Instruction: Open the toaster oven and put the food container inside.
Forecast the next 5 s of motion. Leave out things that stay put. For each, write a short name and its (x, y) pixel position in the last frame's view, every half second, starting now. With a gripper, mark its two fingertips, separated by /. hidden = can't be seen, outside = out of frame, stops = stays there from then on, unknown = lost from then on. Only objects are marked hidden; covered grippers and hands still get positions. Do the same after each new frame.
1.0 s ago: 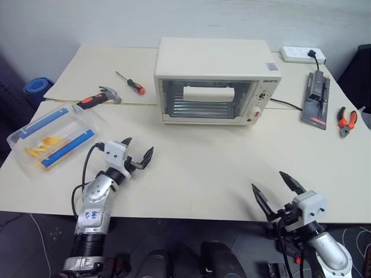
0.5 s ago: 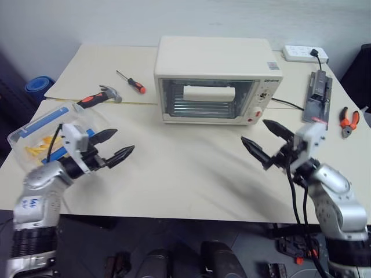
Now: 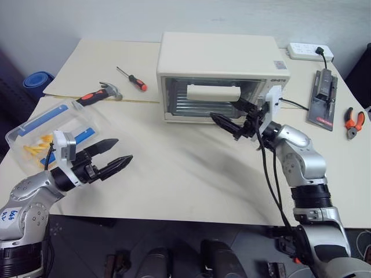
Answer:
glass toaster oven door with white handle: (210, 100) (206, 127) (206, 135) (206, 143) (209, 144) (206, 144) (203, 143) (207, 144) (210, 144) (207, 144) (206, 144)
clear food container with blue clips: (54, 136) (55, 136) (58, 134) (60, 133) (64, 131) (60, 132) (55, 135) (77, 126) (155, 125) (204, 128) (208, 129)
left gripper: (118, 140)/(133, 156) (123, 112)/(134, 121) (144, 127)/(150, 133) (164, 142)/(166, 144) (40, 169)/(43, 174) (15, 138)/(17, 143) (28, 144)/(30, 148) (50, 131)/(51, 135) (122, 122)/(123, 125) (167, 117)/(169, 119) (165, 102)/(168, 104)
right gripper: (210, 114)/(228, 98) (209, 160)/(222, 136) (228, 163)/(244, 140) (247, 166)/(265, 143) (222, 161)/(237, 132) (208, 167)/(217, 133) (207, 164)/(218, 131) (220, 167)/(232, 137) (231, 172)/(247, 146) (234, 177)/(252, 151) (234, 177)/(254, 151)

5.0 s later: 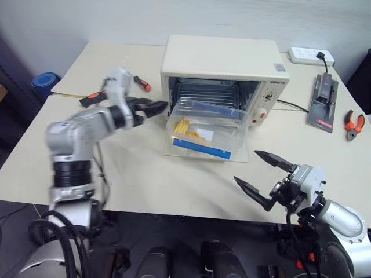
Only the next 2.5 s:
glass toaster oven door with white handle: (206, 144) (213, 144) (209, 143) (207, 141) (206, 135) (208, 116)
clear food container with blue clips: (208, 129) (215, 130) (212, 109) (210, 100) stops
left gripper: (165, 102)/(168, 104) (178, 159)/(180, 162) (187, 123)/(189, 125) (174, 113)/(178, 119) (148, 122)/(156, 137) (122, 125)/(133, 148)
right gripper: (234, 177)/(254, 151) (213, 169)/(214, 167) (216, 133)/(218, 131) (222, 121)/(224, 118) (235, 131)/(238, 128) (251, 124)/(253, 121)

